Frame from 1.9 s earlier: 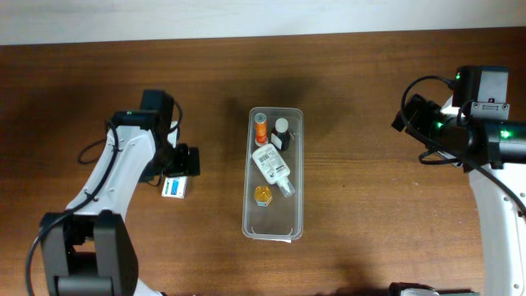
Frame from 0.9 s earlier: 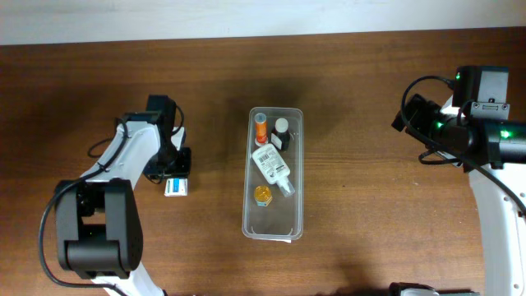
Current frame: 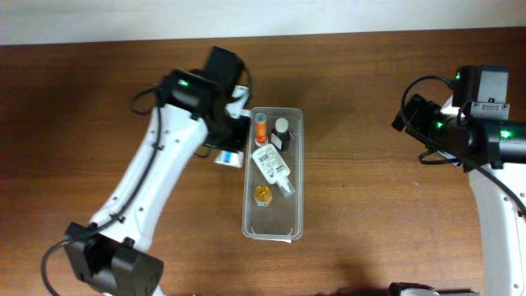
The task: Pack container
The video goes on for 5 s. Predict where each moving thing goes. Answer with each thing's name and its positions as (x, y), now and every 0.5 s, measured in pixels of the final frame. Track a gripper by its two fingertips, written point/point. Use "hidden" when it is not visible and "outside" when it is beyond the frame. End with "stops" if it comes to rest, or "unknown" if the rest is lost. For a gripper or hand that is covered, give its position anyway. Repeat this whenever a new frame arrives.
white and blue medicine box: (234, 143) (275, 161) (291, 168) stops
robot's left gripper: (233, 143)/(243, 145) (269, 151)/(283, 154) (265, 157)/(280, 160) (283, 169)/(297, 172) (286, 179)/(296, 181) (284, 175)/(298, 179) (218, 147)/(256, 151) (101, 169)/(156, 159) (95, 172)/(150, 162) stops

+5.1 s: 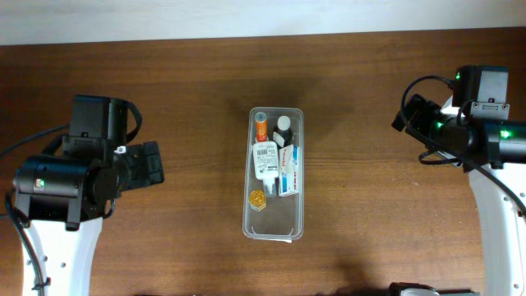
robot's right gripper: (399, 115)/(437, 140) (399, 115)/(437, 140) (399, 115)/(437, 140) (399, 115)/(437, 140) (399, 115)/(437, 140) (399, 115)/(437, 140) (399, 119)/(437, 142) (408, 133)/(456, 143) (398, 190)/(449, 189) (372, 208)/(414, 204) (368, 212)/(408, 208)

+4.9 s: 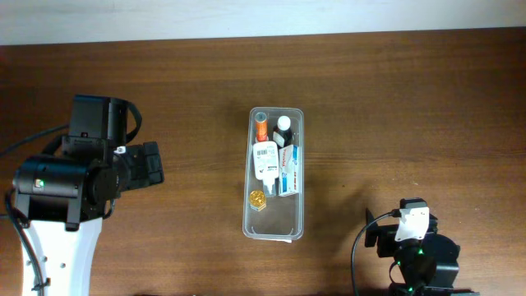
robot's left gripper: (94, 172)/(149, 162) (94, 172)/(149, 162) (94, 172)/(149, 162) (77, 156)/(134, 144) (93, 165)/(146, 161) (123, 201)/(169, 199) (134, 206)/(178, 206) stops

